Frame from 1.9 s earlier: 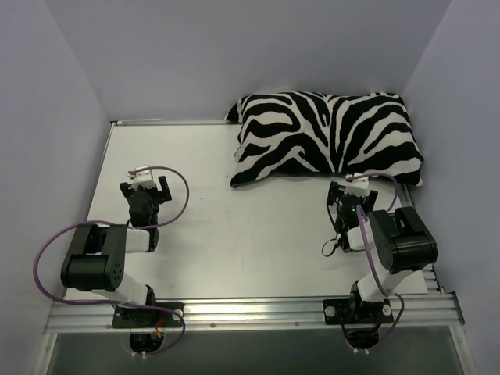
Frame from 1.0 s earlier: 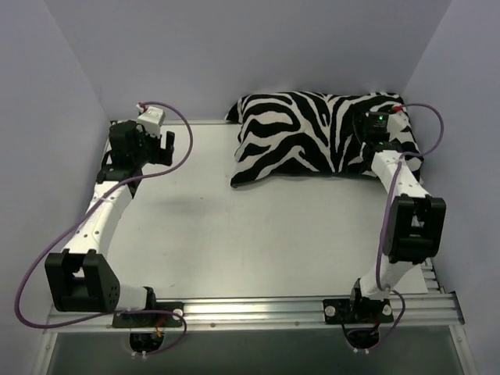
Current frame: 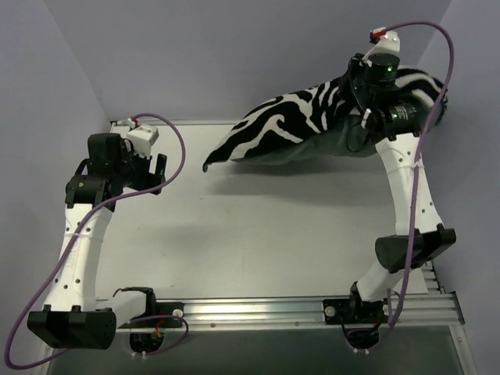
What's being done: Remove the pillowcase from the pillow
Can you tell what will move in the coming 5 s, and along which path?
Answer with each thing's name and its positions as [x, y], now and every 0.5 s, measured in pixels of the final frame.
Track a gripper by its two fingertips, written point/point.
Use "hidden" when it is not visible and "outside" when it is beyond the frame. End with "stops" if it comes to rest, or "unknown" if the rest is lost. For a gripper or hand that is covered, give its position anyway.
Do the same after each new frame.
zebra and grey pillowcase: [328, 122] [307, 130] [252, 155] [222, 173] [213, 170] [215, 178] [216, 179] [216, 194] [317, 156] [299, 120] [238, 148]
robot's left gripper: [139, 171]/[166, 180] [160, 158]/[183, 174] [201, 164]/[220, 182] [211, 158]/[222, 171] [193, 150]/[193, 150] [204, 162]/[204, 162] [207, 164]/[207, 164] [211, 169]/[218, 175] [169, 133]/[197, 147] [145, 133]/[174, 138] [114, 138]/[144, 137]
robot's right gripper: [343, 78]/[344, 79] [283, 85]/[284, 85] [244, 114]/[245, 114] [240, 115]/[241, 115] [288, 92]/[315, 103] [273, 152]/[291, 170] [258, 159]/[271, 180] [263, 155]/[263, 156] [355, 91]/[356, 92] [230, 109]/[232, 108] [191, 184]/[193, 180]

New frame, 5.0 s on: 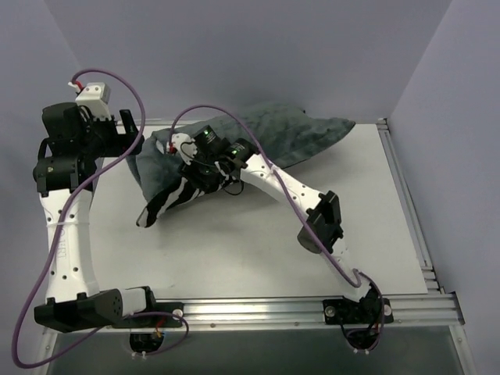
zebra and grey pillowcase: [233, 150] [228, 162] [228, 162] [232, 162] [248, 165] [245, 166] [245, 166] [248, 164] [246, 168] stops
white pillow: [230, 152] [226, 163] [226, 163] [229, 163] [245, 165] stops
robot's left gripper: [114, 138]/[144, 137] [126, 169]/[153, 166] [148, 162]/[163, 160] [154, 169]/[154, 169] [174, 186]/[189, 205] [191, 177]/[196, 201] [184, 216]/[184, 216] [183, 222]/[183, 222] [176, 197]/[176, 197] [172, 194]/[172, 194] [172, 191]/[172, 191]
robot's right gripper: [192, 186]/[196, 177] [222, 154]/[244, 139] [178, 165]/[199, 158] [204, 161]/[204, 161] [239, 155]/[239, 155] [239, 158]/[239, 158] [259, 154]/[259, 154] [272, 159]/[272, 159] [252, 120]/[268, 121] [192, 176]/[197, 177] [187, 181]/[212, 177]

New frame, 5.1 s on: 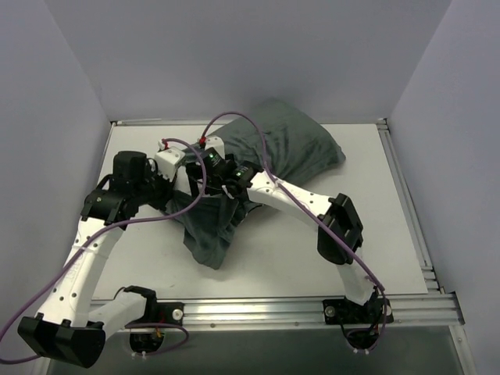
zebra and grey pillowcase: [246, 168] [249, 162] [252, 155] [250, 155] [248, 160] [249, 161] [249, 162] [251, 161] [252, 162] stops
white pillow: [245, 165] [246, 159] [248, 154] [247, 152] [245, 157] [248, 159] [248, 160] [250, 158] [252, 158] stops
robot's left gripper: [173, 194]/[173, 194] [175, 195]/[175, 195] [176, 194]/[176, 194] [186, 194]/[186, 194] [182, 195]/[193, 211] [182, 164]/[202, 180] [196, 160]/[215, 178] [206, 172]/[206, 172] [212, 172]/[212, 172] [225, 160]/[225, 160] [222, 162]/[223, 162]
robot's right gripper: [194, 190]/[220, 183] [208, 198]/[215, 194] [215, 164]/[216, 164] [214, 130]/[214, 130] [212, 143]/[212, 143] [211, 148]/[211, 148] [211, 150]/[211, 150] [213, 154]/[213, 155] [240, 144]/[254, 146] [224, 167]/[234, 162] [227, 181]/[229, 180]

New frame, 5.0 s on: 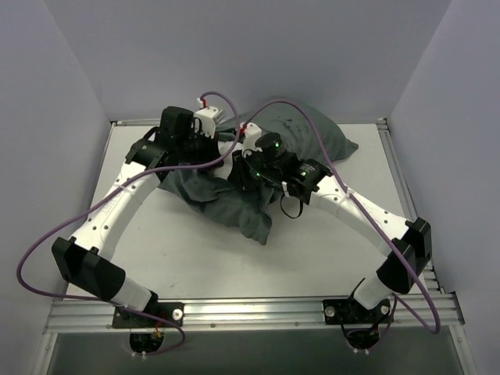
zebra and grey pillowcase: [255, 164] [255, 161] [255, 157] [254, 159] [250, 162] [251, 159] [248, 159] [249, 157] [248, 154] stops
white pillow: [255, 159] [255, 158] [255, 155] [254, 155] [252, 157] [251, 156] [248, 156] [248, 154] [246, 151] stops
robot's left gripper: [222, 162]/[223, 162] [216, 154]/[216, 154] [216, 150]/[216, 150] [218, 148]/[218, 148] [219, 149]/[219, 149] [216, 153]/[216, 153] [209, 150]/[217, 151] [162, 139]/[189, 147] [171, 159]/[197, 161] [173, 166]/[193, 166] [185, 170]/[185, 170]
robot's right gripper: [227, 181]/[229, 180] [255, 213]/[255, 213] [271, 199]/[271, 199] [264, 165]/[276, 162] [224, 170]/[245, 163] [212, 175]/[234, 170] [220, 168]/[220, 168] [216, 159]/[216, 159] [205, 153]/[205, 154] stops

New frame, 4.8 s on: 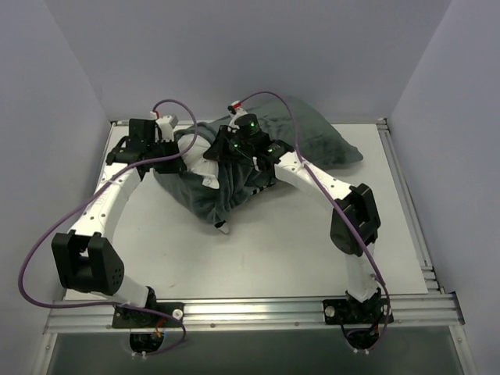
zebra and grey pillowcase: [247, 155] [247, 151] [247, 152] [256, 148] [256, 152] [261, 155] [276, 165] [282, 167] [285, 168] [288, 167] [290, 167]
white pillow: [243, 152] [242, 145] [242, 145] [245, 140] [247, 147] [255, 154] [273, 165] [281, 167] [285, 170] [290, 173] [291, 173]
robot's left gripper: [185, 168]/[186, 168] [182, 163]/[183, 163] [179, 165]/[186, 167] [178, 179]/[179, 179] [175, 180]/[176, 180] [174, 177]/[192, 185] [180, 156]/[199, 170] [202, 187]/[216, 203] [216, 200]/[217, 200] [220, 186]/[220, 186] [220, 184]/[220, 184]
robot's right gripper: [204, 155]/[205, 155] [200, 137]/[200, 137] [202, 136]/[202, 136] [213, 114]/[213, 114] [225, 120]/[226, 120] [269, 155]/[269, 155] [271, 157]/[271, 157] [276, 152]/[276, 152] [282, 160]/[284, 160] [256, 167]/[275, 154] [232, 212]/[251, 192]

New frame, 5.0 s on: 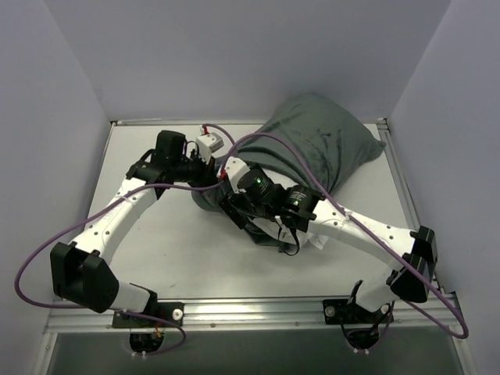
zebra and grey pillowcase: [290, 167] [290, 167] [291, 166] [295, 163] [295, 170] [291, 169] [282, 164] [280, 166] [275, 167] [273, 168] [269, 172]
white pillow: [291, 173] [291, 173] [291, 173] [297, 166] [285, 163] [277, 161] [259, 164] [249, 165] [245, 165] [243, 166] [240, 173]
robot's left gripper: [220, 184]/[220, 184] [219, 184]/[219, 184] [220, 185]/[220, 185] [208, 171]/[208, 171] [208, 171]/[208, 171] [189, 154]/[205, 158] [185, 144]/[203, 142] [164, 161]/[181, 143] [170, 166]/[183, 145] [172, 160]/[182, 138] [173, 165]/[184, 145]
robot's right gripper: [233, 212]/[253, 191] [248, 202]/[270, 183] [255, 200]/[257, 198] [268, 165]/[270, 164] [274, 139]/[275, 138] [266, 136]/[267, 136] [209, 141]/[210, 142] [189, 151]/[191, 151] [183, 148]/[185, 148] [179, 148]/[181, 148] [171, 162]/[172, 162]

